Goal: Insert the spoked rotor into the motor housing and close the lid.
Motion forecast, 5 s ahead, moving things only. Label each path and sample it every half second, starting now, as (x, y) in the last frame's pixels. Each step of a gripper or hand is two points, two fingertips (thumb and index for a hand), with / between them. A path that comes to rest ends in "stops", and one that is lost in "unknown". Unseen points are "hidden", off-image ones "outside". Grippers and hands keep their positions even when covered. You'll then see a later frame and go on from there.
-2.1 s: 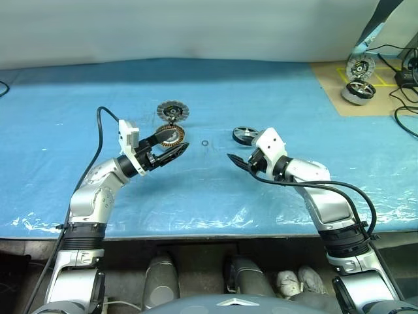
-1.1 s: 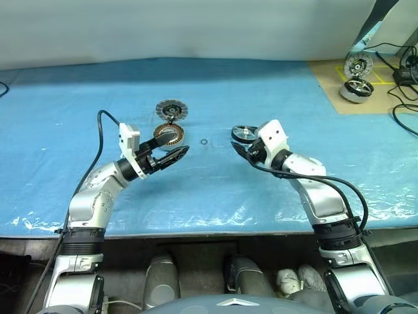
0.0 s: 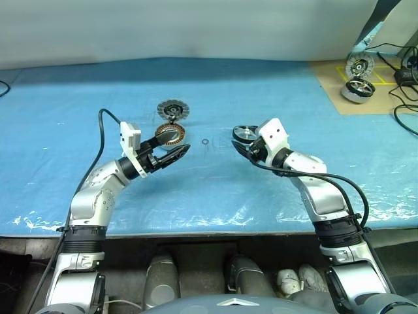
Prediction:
motor housing with copper windings: (170, 136) (172, 136) (174, 136) (176, 136) (176, 137) (175, 138) (174, 142) (175, 145) (174, 145) (176, 145) (182, 149)
round silver motor lid: (173, 110) (175, 110) (178, 109) (180, 109) (178, 114) (176, 118) (172, 121) (172, 118) (173, 118) (173, 118) (179, 122)
spoked rotor with black rim: (246, 135) (248, 135) (250, 135) (252, 135) stops
left gripper: (178, 132)/(191, 145) (177, 133)/(188, 148) (177, 134)/(184, 152) (176, 136)/(181, 156) (174, 139)/(178, 156) (173, 143)/(176, 157) (174, 151)/(175, 161) (178, 150)/(177, 162) (176, 143)/(173, 162) (176, 143)/(174, 160) (182, 148)/(179, 164)
right gripper: (231, 140)/(255, 130) (230, 144)/(255, 133) (229, 147)/(255, 136) (229, 150)/(254, 139) (231, 151)/(256, 140) (232, 151)/(256, 140) stops

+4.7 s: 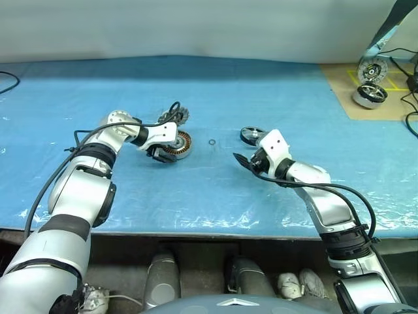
motor housing with copper windings: (176, 145) (186, 152) (193, 160) (198, 169) (197, 170) (195, 171) stops
round silver motor lid: (174, 117) (182, 126) (190, 134) (198, 141) (198, 143) (197, 144) (194, 143) stops
small metal washer: (212, 142) (212, 142) (212, 142) (212, 142) hidden hidden hidden hidden hidden hidden (225, 164)
left gripper: (176, 144)/(176, 160) (186, 151)/(181, 167) (193, 158)/(185, 173) (199, 167)/(186, 183) (193, 161)/(185, 185) (175, 154)/(177, 178) (164, 155)/(174, 172) (169, 157)/(180, 175) (172, 159)/(182, 178) (174, 161)/(183, 181) (174, 167)/(182, 187)
right gripper: (233, 153)/(258, 141) (234, 153)/(259, 142) (235, 154)/(260, 142) (236, 154)/(261, 143) (233, 154)/(258, 142) (222, 149)/(244, 138) (206, 148)/(221, 135) (201, 149)/(211, 138) (209, 151)/(212, 146) (222, 163)/(225, 158) (222, 166)/(225, 162)

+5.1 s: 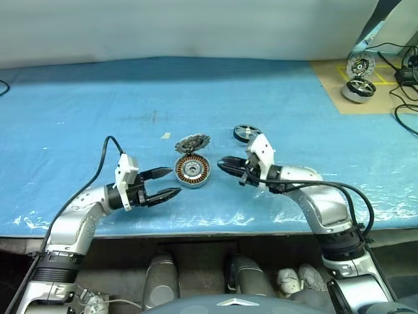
small metal washer: (221, 162) (197, 166) (193, 168) stops
left gripper: (173, 169)/(182, 189) (170, 170)/(181, 190) (168, 171)/(180, 190) (168, 172)/(180, 191) (168, 172)/(180, 191) (168, 173)/(180, 192) (169, 171)/(181, 190) (176, 161)/(188, 180) (177, 162)/(190, 181) (177, 166)/(189, 185) (174, 169)/(186, 189)
right gripper: (217, 164)/(221, 160) (196, 169)/(199, 164) (191, 170)/(194, 164) (191, 170)/(193, 164) (190, 170)/(193, 164) (190, 173)/(194, 160) (193, 162)/(196, 156) (236, 133)/(240, 127) (242, 128)/(249, 122) (236, 130)/(246, 124) (239, 130)/(244, 124)

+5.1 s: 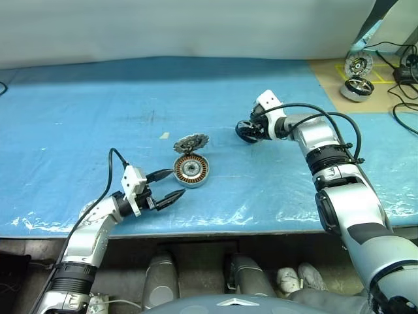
spoked rotor with black rim: (250, 132) (249, 132) (248, 132) (250, 133) (250, 133) (247, 134) (246, 137) (240, 141) (221, 150) (202, 160) (197, 164)
right gripper: (240, 130)/(244, 124) (242, 129)/(246, 124) (243, 132)/(249, 124) (241, 135)/(250, 123) (242, 136)/(251, 124) (240, 138)/(251, 126) (240, 139)/(249, 130) (238, 144)/(243, 137) (221, 153)/(225, 146) (205, 163)/(206, 155) (202, 165)/(204, 154)

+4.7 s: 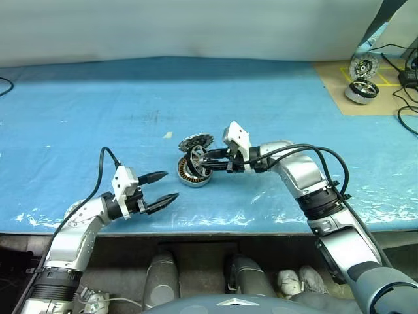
round silver motor lid: (196, 143) (194, 142) (194, 142) (195, 142) (198, 142) (199, 143) (201, 153) (203, 166) (200, 166) (198, 165) (196, 155)
spoked rotor with black rim: (199, 161) (196, 165) (193, 168) (194, 168) (197, 168) (198, 168) hidden hidden hidden (195, 169) (194, 169)
left gripper: (168, 173)/(179, 194) (169, 172)/(180, 193) (169, 171)/(181, 191) (163, 161)/(175, 179) (160, 127)/(172, 140) (187, 117)/(194, 122) (203, 140)/(205, 143) (201, 160)/(201, 163) (183, 162)/(184, 165) (166, 177)/(169, 179) (168, 173)/(170, 176)
right gripper: (201, 164)/(203, 156) (202, 165)/(205, 153) (197, 162)/(200, 152) (187, 160)/(191, 157) (206, 163)/(209, 159) (226, 163)/(229, 161) (235, 164)/(238, 161) (239, 161)/(242, 158) (210, 166)/(217, 150) (201, 175)/(209, 150) (214, 175)/(223, 152)
human hand: outside outside outside outside outside outside outside outside (316, 139)/(311, 137) (216, 143)/(197, 133) (195, 164)/(173, 155)

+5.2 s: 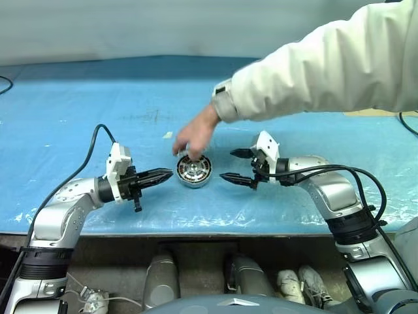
round silver motor lid: (194, 148) (197, 143) (197, 141) (199, 141) (196, 148) (193, 168) (193, 167) stops
left gripper: (170, 170)/(173, 173) (172, 167)/(175, 169) (162, 155)/(164, 157) (162, 156)/(164, 158) (161, 160)/(163, 163) (162, 163)/(164, 165) (162, 171)/(164, 173) stops
right gripper: (219, 175)/(229, 153) (217, 172)/(229, 150) (224, 147)/(232, 137) (209, 130)/(213, 126) (198, 139)/(201, 136) (193, 163)/(195, 160) (191, 159)/(196, 151) (190, 171)/(197, 151) (188, 175)/(195, 153) stops
human hand: (193, 159)/(174, 154) (199, 122)/(188, 121) outside outside outside outside outside outside outside outside outside

